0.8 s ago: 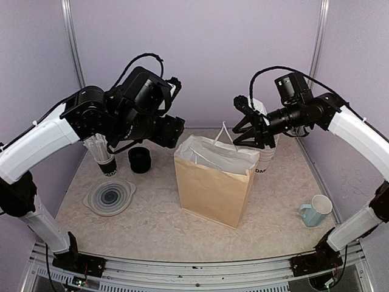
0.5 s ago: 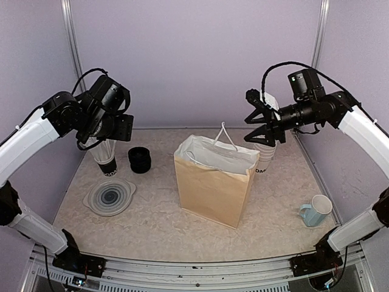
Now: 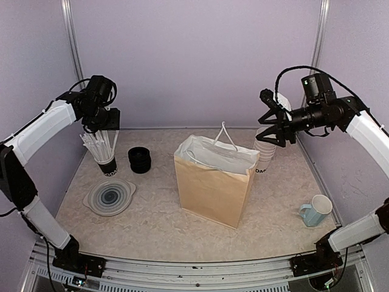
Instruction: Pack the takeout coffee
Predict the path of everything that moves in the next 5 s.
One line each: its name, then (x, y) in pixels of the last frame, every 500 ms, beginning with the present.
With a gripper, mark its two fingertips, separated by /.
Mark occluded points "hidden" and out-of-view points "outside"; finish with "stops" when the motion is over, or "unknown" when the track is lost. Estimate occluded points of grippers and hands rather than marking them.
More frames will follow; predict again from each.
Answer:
white wrapped straw: (112, 152) (112, 153) (112, 148) (122, 124) (150, 96) (192, 113) (224, 152) hidden hidden hidden hidden
robot's left gripper: (104, 125)/(118, 125) (115, 128)/(124, 129) (117, 129)/(118, 129) (114, 94)/(115, 94) (136, 56)/(136, 56) (183, 73)/(184, 73) (223, 121)/(224, 121) (206, 122)/(217, 120) (109, 121)/(119, 120) (100, 128)/(109, 128) (103, 138)/(110, 138)

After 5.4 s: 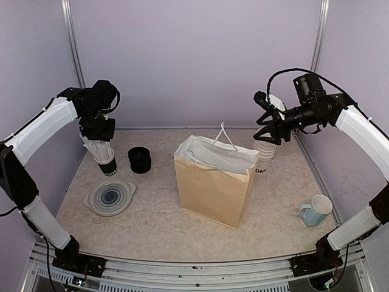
thin white wrapped straw: (107, 149) (107, 149) (107, 149) (107, 149) (107, 149) (107, 149) (106, 143) (124, 126) (169, 97) (200, 129) (225, 160)
robot's left gripper: (100, 138)/(108, 139) (102, 141)/(105, 141) (101, 136)/(101, 136) (102, 132)/(103, 133) (102, 135)/(109, 136) (106, 138)/(110, 139) (106, 139)/(106, 139) (107, 90)/(108, 90) (151, 71)/(151, 71) (184, 90)/(185, 90) (239, 151)/(239, 151)

